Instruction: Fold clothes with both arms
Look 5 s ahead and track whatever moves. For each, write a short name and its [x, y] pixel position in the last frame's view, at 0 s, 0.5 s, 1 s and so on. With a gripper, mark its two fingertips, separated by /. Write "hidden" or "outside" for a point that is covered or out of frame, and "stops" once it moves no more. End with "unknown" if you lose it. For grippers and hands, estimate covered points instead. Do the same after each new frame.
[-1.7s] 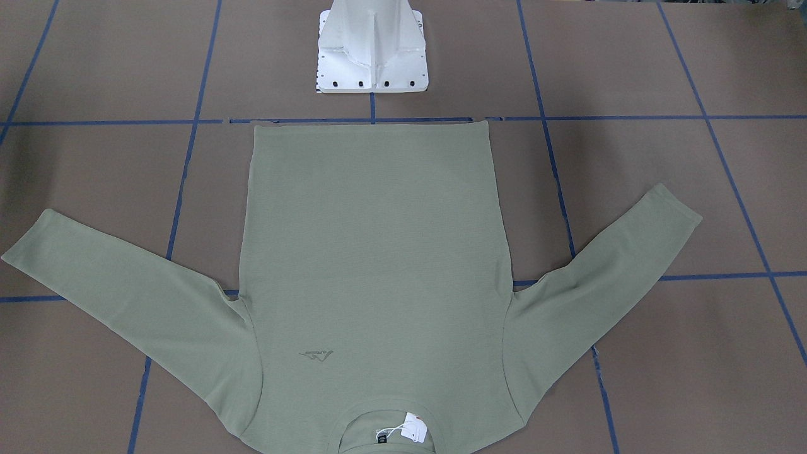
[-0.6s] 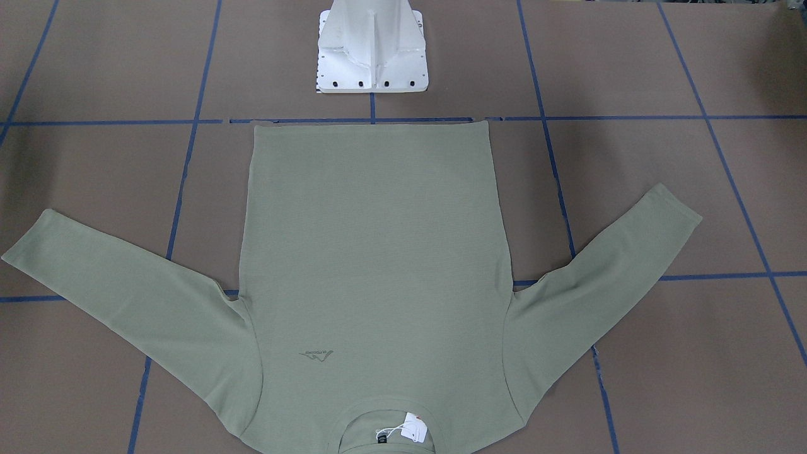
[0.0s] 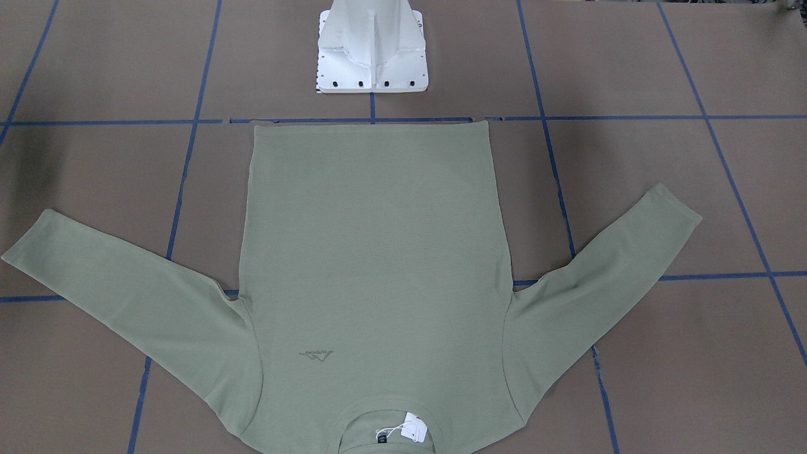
robot's right gripper: outside outside [5, 238]/outside [14, 247]/outside [26, 255]/outside [29, 256]/outside [30, 257]/outside [31, 257]/outside [32, 257]/outside [34, 256]/outside [40, 255]/[4, 248]

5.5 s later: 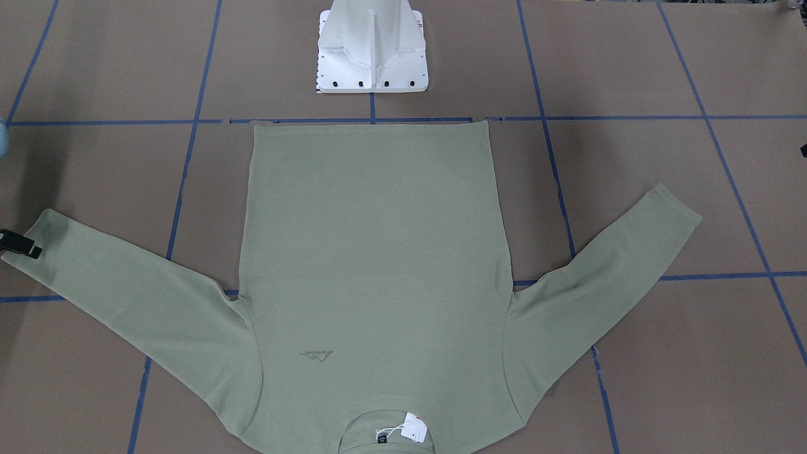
green long-sleeved shirt: [368, 298] [368, 298] [368, 298] [368, 298] [379, 298] [391, 298] [400, 298] [405, 298] stops
robot's right gripper: [40, 253]/[6, 247] [35, 253]/[6, 247] [21, 252]/[14, 250] [12, 251]/[11, 251] [69, 239]/[68, 239] [210, 260]/[209, 259] [401, 279]/[399, 279] [482, 260]/[480, 260] [507, 259]/[505, 259] [520, 276]/[515, 276] [550, 275]/[503, 272]

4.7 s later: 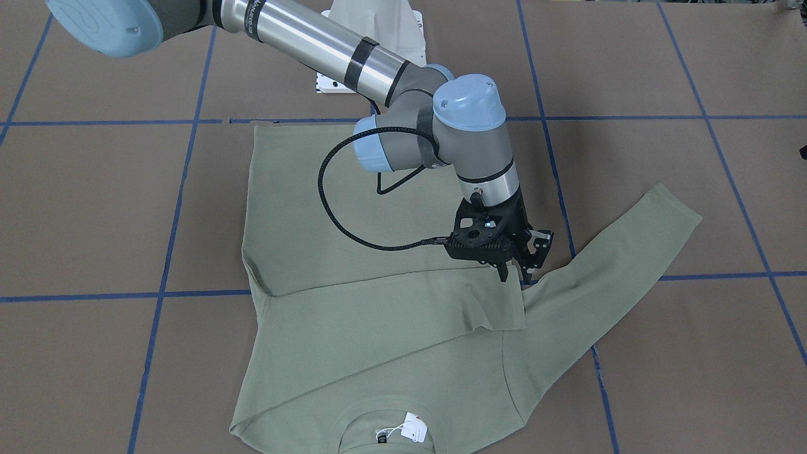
robot's left gripper: outside/[802, 156] outside/[777, 163] [770, 196]/[734, 188] [754, 207]/[717, 203] [746, 209]/[710, 206] [743, 210]/[710, 208] [731, 219]/[698, 216] [716, 218]/[683, 214] [711, 217]/[679, 213] stops
robot's right gripper: [526, 280]/[508, 279] [559, 270]/[504, 266] [473, 266]/[422, 257] [367, 263]/[323, 254] [331, 264]/[289, 254] [320, 260]/[279, 251] [305, 265]/[265, 255] [286, 261]/[247, 252] stops

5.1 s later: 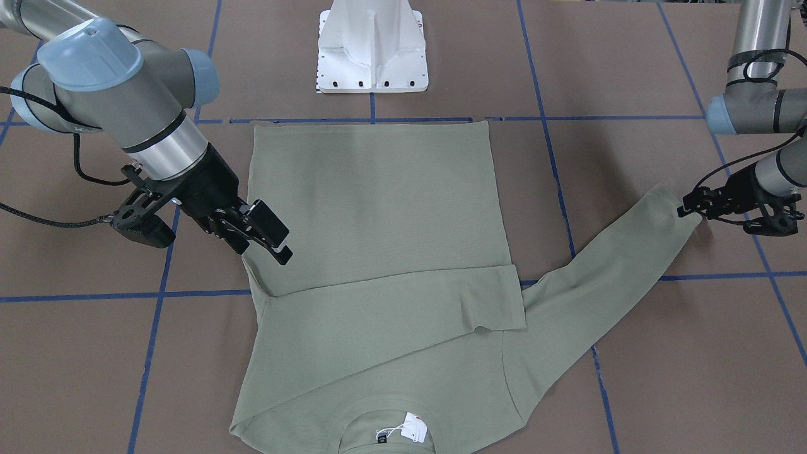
green long-sleeved shirt: [407, 298] [407, 298] [407, 298] [406, 298] [399, 298] [390, 297] [383, 296] stops
robot's left gripper: [706, 216]/[678, 213] [701, 216]/[680, 214] [689, 217]/[685, 217] [664, 211]/[663, 210] [580, 220]/[579, 220] [433, 249]/[432, 249] [296, 282]/[295, 282] [267, 279]/[266, 279] [261, 276]/[255, 275] [284, 263]/[247, 259] [349, 216]/[317, 211]
robot's right gripper: [286, 260]/[247, 251] [286, 260]/[247, 251] [286, 260]/[247, 251] [271, 261]/[232, 251] [186, 272]/[147, 264] [110, 279]/[68, 274] [86, 283]/[44, 277] [77, 283]/[35, 278] [75, 284]/[33, 278] [88, 281]/[46, 274] [167, 235]/[128, 224]

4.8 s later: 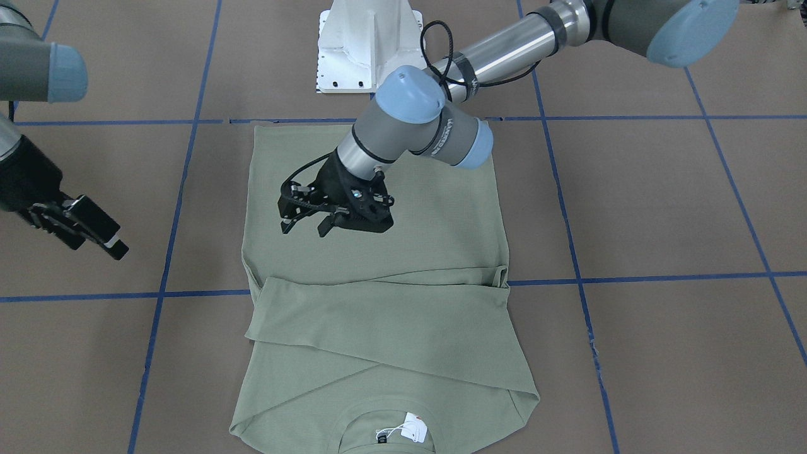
robot's left gripper: [317, 236]/[282, 232] [400, 192]/[371, 185] [446, 169]/[419, 161] [462, 164]/[435, 157] [466, 161]/[440, 154] [465, 161]/[438, 153] [465, 161]/[438, 153] [464, 161]/[437, 153] [463, 160]/[436, 153] [464, 158]/[437, 152] [484, 149]/[460, 149]
robot's right gripper: [123, 256]/[83, 247] [227, 198]/[188, 186] [283, 152]/[250, 138] [287, 143]/[259, 127] [284, 144]/[258, 127] [280, 144]/[255, 128] [275, 143]/[251, 126] [269, 142]/[248, 126] [265, 138]/[253, 129] [263, 128]/[263, 128] [263, 117]/[263, 117]

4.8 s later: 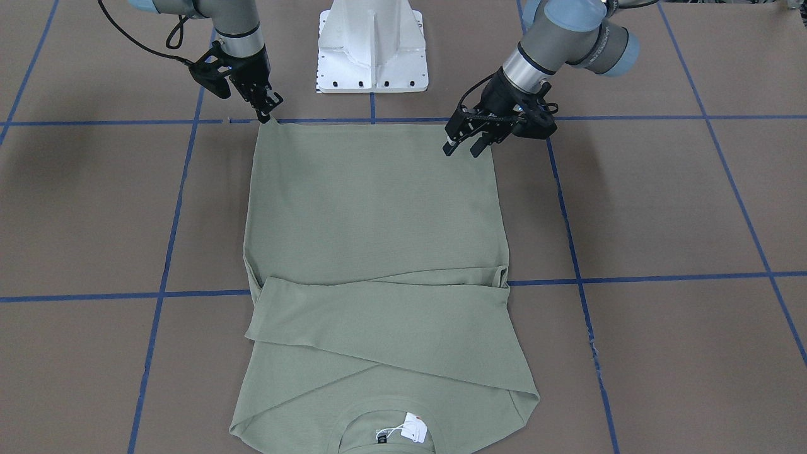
green long-sleeved shirt: [380, 295] [380, 295] [380, 294] [379, 293] [379, 288] [378, 283] [376, 271] [373, 259] [376, 285] [377, 299] [378, 310]
robot's left gripper: [470, 156]/[445, 154] [498, 137]/[474, 140] [494, 122]/[471, 127] [488, 121]/[468, 126] [478, 124]/[478, 124] [467, 94]/[467, 94] [458, 66]/[457, 66] [456, 67]/[456, 67] [475, 130]/[475, 130] [516, 226]/[515, 226] [536, 307]/[535, 308]
robot's right gripper: [265, 121]/[265, 121] [260, 115]/[260, 115] [258, 115]/[258, 115] [258, 115]/[258, 115] [259, 114]/[259, 114] [258, 105]/[258, 105] [250, 84]/[250, 84] [240, 97]/[239, 96] [223, 157]/[222, 156] [202, 257]/[202, 256] [210, 340]/[210, 340]

